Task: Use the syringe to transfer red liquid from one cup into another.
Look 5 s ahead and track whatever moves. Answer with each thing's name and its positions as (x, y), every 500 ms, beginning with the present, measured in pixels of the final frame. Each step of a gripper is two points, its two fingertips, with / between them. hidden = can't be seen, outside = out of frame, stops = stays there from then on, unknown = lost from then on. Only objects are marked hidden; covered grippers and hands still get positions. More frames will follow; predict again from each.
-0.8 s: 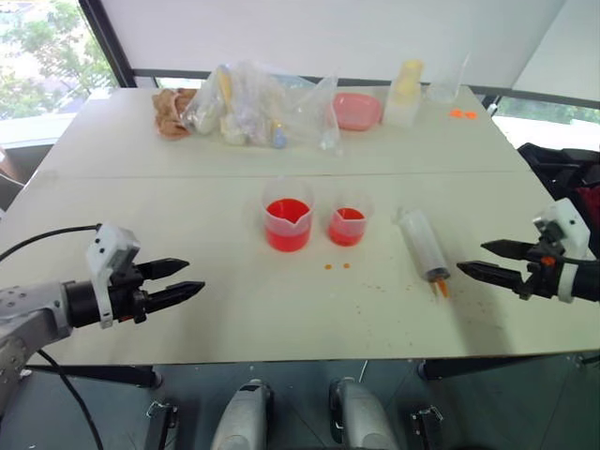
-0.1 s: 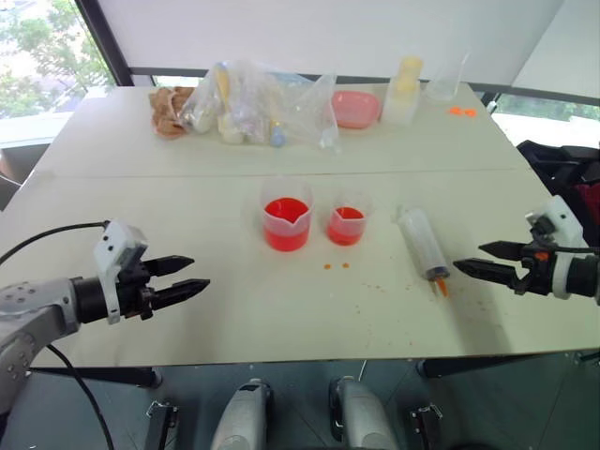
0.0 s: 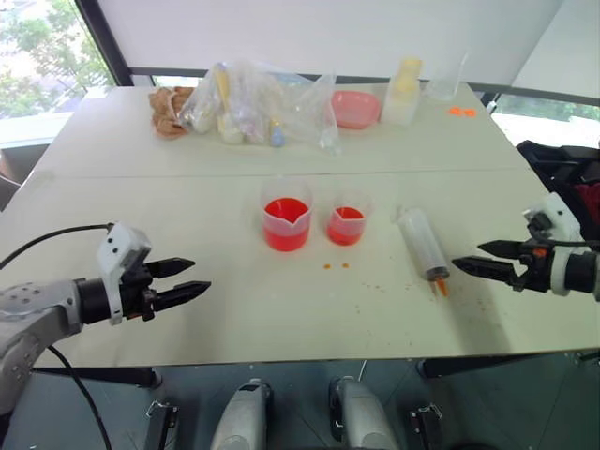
clear syringe with orange tip: (424, 247) (421, 244) (426, 242) (430, 123) (354, 67) (278, 133) (261, 174) (265, 172) (275, 170) (274, 164) (262, 161)
left gripper: (195, 262)/(211, 283) (226, 226)/(232, 261) (232, 249)/(238, 283) (207, 205)/(220, 232) (191, 167)/(208, 191) (186, 85)/(210, 114) (205, 72)/(226, 104) (239, 102)/(251, 129) (266, 108)/(268, 123) (270, 100)/(267, 110) (236, 75)/(249, 106)
right gripper: (477, 246)/(452, 261) (453, 223)/(427, 235) (428, 222)/(406, 235) (443, 92)/(408, 105) (377, 34)/(335, 41) (294, 109)/(259, 116) (272, 152)/(242, 162) (277, 149)/(247, 159) (286, 151)/(258, 160) (286, 152)/(259, 159) (273, 153)/(246, 162)

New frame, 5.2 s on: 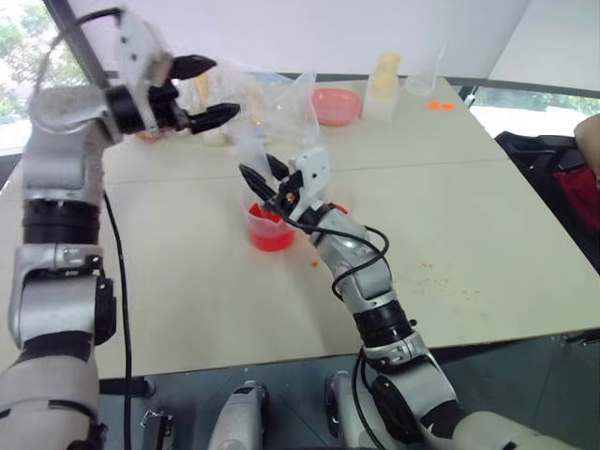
clear syringe with orange tip: (255, 161) (261, 122) (346, 92) (349, 110) (339, 132) (343, 138) (343, 141) (341, 145) (341, 147) (368, 112) (401, 142)
left gripper: (217, 63)/(240, 108) (196, 128)/(217, 155) (223, 139)/(244, 161) (266, 80)/(289, 109) (318, 31)/(337, 61) (342, 53)/(345, 70) (348, 65)/(347, 77) (342, 74)/(344, 85) (337, 80)/(347, 92) (305, 94)/(327, 126) (264, 173)/(286, 202)
right gripper: (266, 154)/(239, 165) (277, 114)/(243, 122) (366, 80)/(330, 80) (367, 103)/(332, 103) (355, 122)/(323, 125) (358, 129)/(327, 132) (357, 131)/(326, 135) (355, 129)/(324, 134) (355, 127)/(324, 132) (388, 90)/(353, 93) (417, 118)/(385, 119)

